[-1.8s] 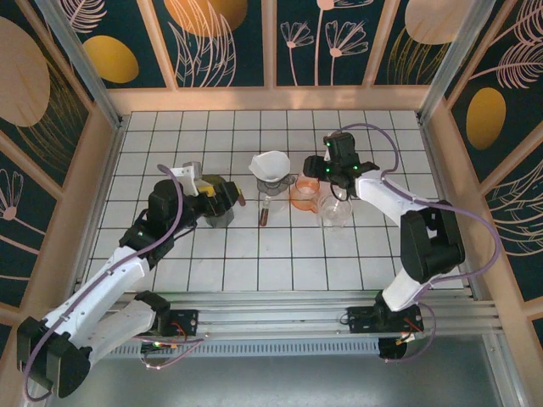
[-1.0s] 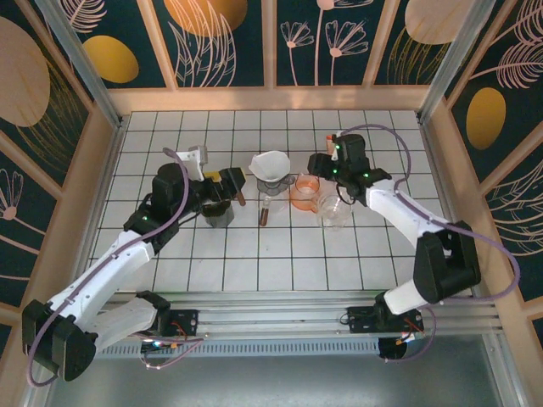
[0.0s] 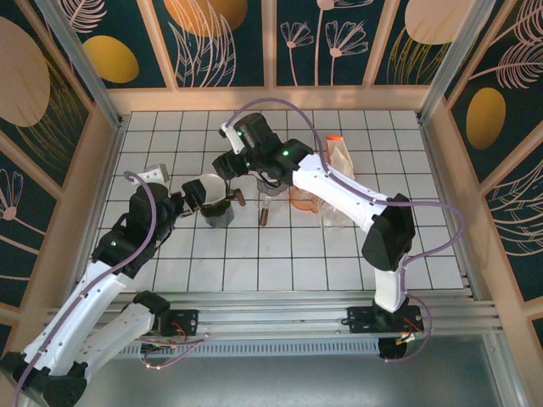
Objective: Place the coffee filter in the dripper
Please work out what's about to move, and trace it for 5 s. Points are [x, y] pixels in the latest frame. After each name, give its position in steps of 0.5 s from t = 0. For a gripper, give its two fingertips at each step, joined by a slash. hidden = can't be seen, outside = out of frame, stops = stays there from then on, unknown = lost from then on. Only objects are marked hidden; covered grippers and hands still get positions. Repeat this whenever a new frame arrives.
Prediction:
orange glass server: [305, 192] [305, 192] [305, 192] [305, 192] [305, 192] [305, 192] [305, 192] [305, 192] [305, 192] [306, 202] [308, 224]
robot's left gripper: [171, 192]/[197, 183] [174, 204]/[199, 194] [179, 206]/[202, 197] [180, 210]/[203, 201] [178, 210]/[205, 199] [170, 198]/[198, 186] [165, 194]/[193, 181] [163, 194]/[190, 181] [160, 194]/[188, 181] [157, 196]/[185, 183] [157, 198]/[185, 184]
robot's right gripper: [219, 164]/[239, 152] [212, 176]/[229, 161] [216, 175]/[232, 161] [217, 176]/[233, 162] [217, 175]/[234, 161] [224, 166]/[243, 152] [307, 154]/[322, 154] [308, 159]/[319, 161] [304, 163]/[313, 164] [303, 176]/[312, 177] [305, 195]/[313, 196]

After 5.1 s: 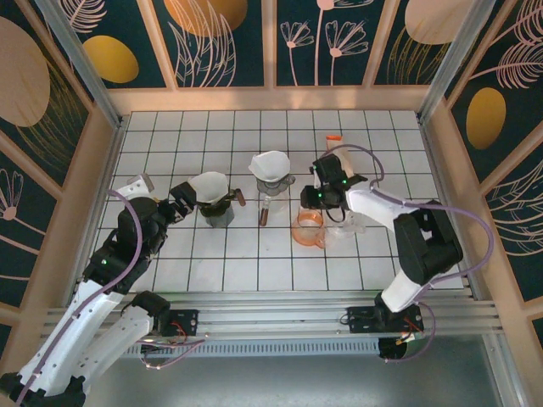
orange glass server: [308, 228] [309, 237] [306, 241] [288, 250] stops
clear glass dripper: [343, 218] [343, 220] [345, 221] [345, 221] [345, 221] [342, 221] [328, 222] [316, 224] [316, 222] [315, 215] [313, 207]
robot's left gripper: [157, 198]/[185, 184] [158, 198]/[186, 184] [158, 199]/[186, 185] [159, 200]/[187, 186] [163, 202]/[190, 190] [165, 202]/[192, 190] [166, 204]/[193, 192] stops
robot's right gripper: [305, 200]/[313, 200] [299, 211]/[314, 211] [295, 220]/[314, 221] [274, 226]/[293, 226] [339, 185]/[360, 193] [351, 194]/[368, 204] [321, 208]/[338, 217] [318, 209]/[336, 216] [328, 228]/[340, 232] [319, 242]/[324, 243] [306, 219]/[313, 221]

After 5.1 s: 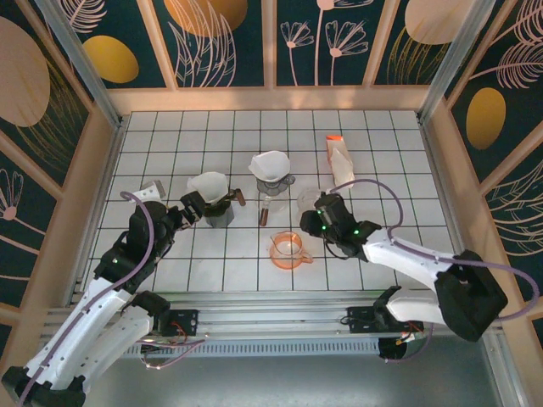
clear glass dripper: [313, 206] [314, 209] [313, 208] [311, 209] [312, 210] [312, 210] [312, 207] [311, 203] [311, 201] [317, 195] [294, 217]
robot's right gripper: [305, 219]/[315, 221] [322, 217]/[337, 219] [324, 206]/[339, 211] [314, 216]/[328, 219] [315, 221]/[329, 223] [313, 217]/[332, 218] [316, 228]/[331, 229] [313, 222]/[325, 222] [313, 212]/[319, 212] [321, 212]/[325, 211] [303, 228]/[306, 226]

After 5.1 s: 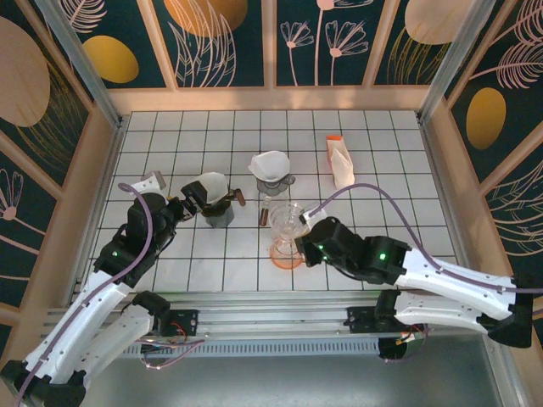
clear glass dripper: [288, 223] [288, 228] [287, 233] stops
robot's left gripper: [172, 197]/[198, 184] [172, 197]/[198, 185] [172, 197]/[198, 185] [173, 197]/[199, 185] [174, 197]/[200, 185] [168, 190]/[195, 179] [161, 188]/[190, 178] stops
robot's right gripper: [299, 238]/[302, 236] [300, 246]/[304, 245] [296, 248]/[300, 246] [294, 252]/[302, 248] [292, 251]/[314, 240] [337, 183]/[357, 187] [340, 158]/[351, 161] [337, 147]/[344, 146] [340, 153]/[347, 152] [338, 152]/[344, 151] [343, 151]/[344, 151]

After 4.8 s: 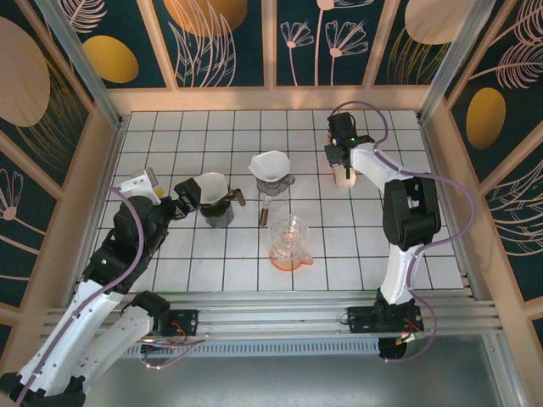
cream paper coffee filter: [340, 167] [336, 165] [320, 185] [306, 212] [294, 231] [292, 229] [290, 228] [293, 229] [285, 227] stops
robot's left gripper: [162, 189]/[191, 179] [163, 190]/[191, 179] [162, 189]/[192, 180] [169, 189]/[198, 181] [173, 190]/[202, 183] [184, 190]/[212, 187] [200, 194]/[226, 194] [222, 205]/[246, 209] [243, 212]/[266, 218] [255, 218]/[277, 224] [258, 225]/[277, 230]
robot's right gripper: [342, 153]/[343, 153] [342, 147]/[343, 147] [328, 173]/[329, 173] [313, 202]/[313, 202] [302, 212]/[303, 212] [304, 217]/[305, 217] [302, 217]/[303, 217] [296, 214]/[311, 214] [294, 214]/[316, 213] [291, 221]/[312, 218] [294, 228]/[314, 225]

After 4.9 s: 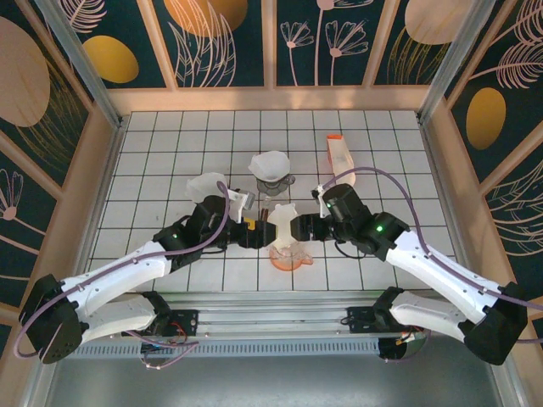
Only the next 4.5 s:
robot's right gripper: [293, 227]/[314, 224] [296, 230]/[316, 227] [298, 229]/[319, 227] [289, 222]/[312, 219] [286, 230]/[308, 226] [286, 234]/[308, 229] [287, 220]/[310, 216] [301, 219]/[323, 216] [301, 216]/[325, 212] [301, 220]/[320, 217]

